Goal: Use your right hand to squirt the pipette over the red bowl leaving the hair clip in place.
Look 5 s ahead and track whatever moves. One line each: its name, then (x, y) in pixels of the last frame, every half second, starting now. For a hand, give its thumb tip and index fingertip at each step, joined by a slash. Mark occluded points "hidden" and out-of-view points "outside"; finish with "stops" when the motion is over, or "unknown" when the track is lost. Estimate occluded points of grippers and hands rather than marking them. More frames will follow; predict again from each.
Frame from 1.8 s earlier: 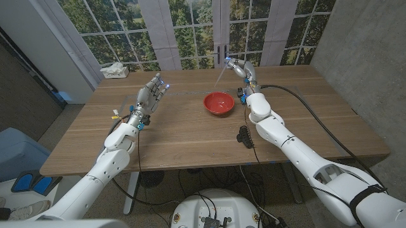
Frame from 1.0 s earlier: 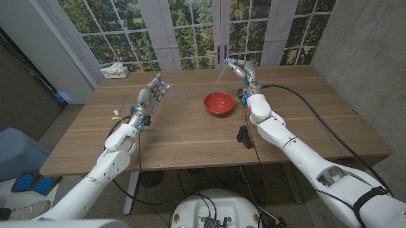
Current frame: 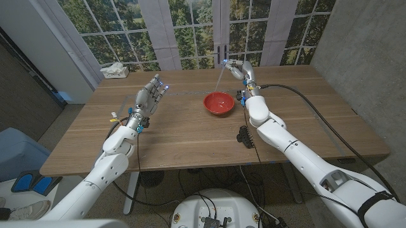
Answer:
right robot hand: (225, 63)/(225, 60) (225, 63)/(225, 60) (226, 62)/(225, 59) (227, 62)/(226, 59) (227, 62)/(227, 58) (226, 64)/(227, 59) (226, 66)/(228, 60) (229, 67)/(229, 64) (230, 69)/(231, 71) (232, 71)/(232, 78) (235, 73)/(235, 82)

